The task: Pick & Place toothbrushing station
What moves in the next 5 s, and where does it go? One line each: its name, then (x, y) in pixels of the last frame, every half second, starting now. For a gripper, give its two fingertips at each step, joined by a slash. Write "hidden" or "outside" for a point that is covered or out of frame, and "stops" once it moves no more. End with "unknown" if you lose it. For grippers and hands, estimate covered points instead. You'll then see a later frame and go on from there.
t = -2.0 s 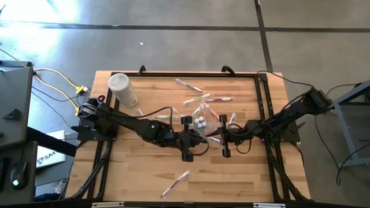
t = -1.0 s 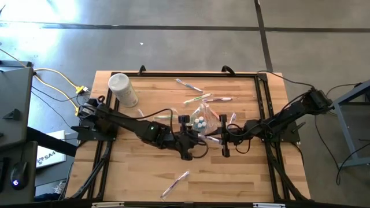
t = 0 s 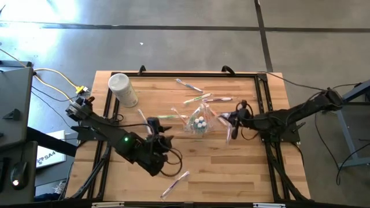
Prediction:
wrapped purple toothbrush: (225, 117) (216, 117) stops
wrapped green toothbrush: (171, 117) (171, 117) (171, 117) (171, 117) (171, 117) (171, 117) (171, 117) (171, 115) (171, 113) (161, 114) (163, 115)
robot's left gripper: (172, 126)/(174, 134) (162, 115)/(165, 123) (159, 110)/(162, 116) (159, 111)/(162, 118) (159, 112)/(160, 119) (165, 112)/(165, 119) (169, 109)/(170, 115) (170, 113)/(170, 118) (167, 115)/(168, 117) (162, 115)/(162, 115) (157, 103)/(157, 103)
robot's right gripper: (221, 115)/(221, 115) (214, 115)/(214, 114) (212, 114)/(213, 114) (211, 117)/(214, 113) (218, 117)/(220, 112) stops

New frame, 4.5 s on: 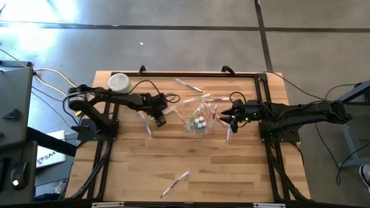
wrapped green toothbrush: (161, 114) (163, 115) (165, 116) (187, 125) (193, 125) (195, 125) (196, 125) (195, 124) (198, 125) stops
robot's left gripper: (162, 115)/(162, 115) (157, 103)/(157, 103) (168, 115)/(168, 116) (186, 126)/(186, 127) (190, 128)/(190, 128) (192, 129)/(192, 129) (192, 129)/(192, 129) (192, 127)/(192, 128) (192, 126)/(192, 126) (197, 128)/(197, 128) (197, 128)/(197, 128)
robot's right gripper: (219, 118)/(221, 113) (219, 118)/(221, 113) (218, 119)/(219, 114) (214, 129)/(213, 122) (207, 130)/(206, 121) (198, 130)/(197, 118) (195, 131)/(194, 118) (195, 127)/(194, 118) stops

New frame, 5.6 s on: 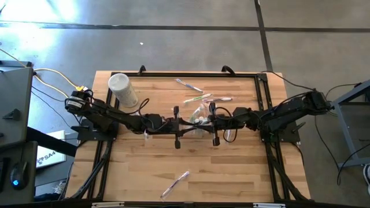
wrapped green toothbrush: (199, 125) (201, 124) (210, 118) (210, 113) (206, 114) stops
robot's left gripper: (197, 127)/(197, 129) (197, 127)/(196, 137) (191, 126)/(191, 138) (187, 130)/(186, 141) (186, 132)/(185, 143) (185, 132)/(184, 143) (184, 132)/(183, 143) (184, 132)/(183, 143) (184, 132)/(182, 143) stops
robot's right gripper: (194, 125)/(194, 124) (197, 126)/(197, 126) (212, 120)/(212, 120) (208, 113)/(208, 112) (204, 115)/(204, 115) (204, 117)/(206, 112) (214, 126)/(215, 120) (224, 133)/(225, 129) (232, 127)/(236, 125) (229, 132)/(234, 129) (233, 129)/(237, 127)

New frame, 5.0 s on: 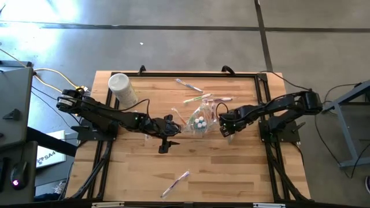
wrapped white toothbrush: (231, 127) (236, 122) (240, 116) (231, 114) (219, 115) (202, 129) (200, 129) (198, 129) (196, 129) (194, 129) (185, 125)
robot's left gripper: (181, 133)/(180, 144) (180, 133)/(179, 144) (181, 133)/(180, 144) (187, 134)/(185, 145) (193, 130)/(190, 143) (194, 126)/(193, 138) (196, 124)/(195, 137) (200, 125)/(199, 135) (200, 130)/(200, 131) (198, 131)/(198, 132) (189, 127)/(189, 127)
robot's right gripper: (233, 129)/(237, 127) (240, 126)/(241, 125) (243, 121)/(243, 121) (235, 105)/(235, 104) (216, 118)/(217, 117) (200, 131)/(200, 131) (197, 130)/(197, 129) (197, 130)/(197, 129) (197, 130)/(197, 129) (200, 133)/(202, 122) (208, 136)/(210, 123)

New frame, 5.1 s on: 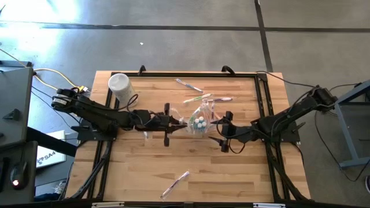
robot's left gripper: (188, 125)/(188, 126) (187, 114)/(187, 115) (189, 119)/(189, 120) (189, 121)/(189, 121) (189, 121)/(189, 122) (189, 121)/(189, 122) (189, 120)/(190, 126) (191, 120)/(192, 130) (194, 114)/(196, 125) (193, 127)/(192, 139) (186, 156)/(184, 168)

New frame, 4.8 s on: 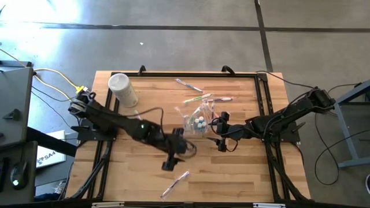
wrapped purple and white toothbrush: (175, 184) (175, 184) (175, 184) (175, 184) (175, 185) (174, 183) (171, 180) (178, 175) (189, 169) (200, 164) (207, 164)
robot's left gripper: (189, 148)/(186, 159) (185, 158)/(186, 169) (178, 170)/(180, 180) (180, 177)/(182, 187) (176, 172)/(178, 181) (178, 174)/(181, 184) (173, 172)/(173, 173) (174, 169)/(174, 169) (191, 164)/(191, 164) (205, 161)/(205, 161) (210, 162)/(210, 162)
robot's right gripper: (207, 137)/(208, 125) (206, 141)/(207, 128) (210, 155)/(210, 142) (214, 162)/(212, 148) (214, 163)/(212, 149) (216, 167)/(213, 154) (217, 170)/(214, 157) (217, 170)/(214, 157) (215, 169)/(211, 155) (215, 171)/(209, 157) (208, 172)/(204, 157)

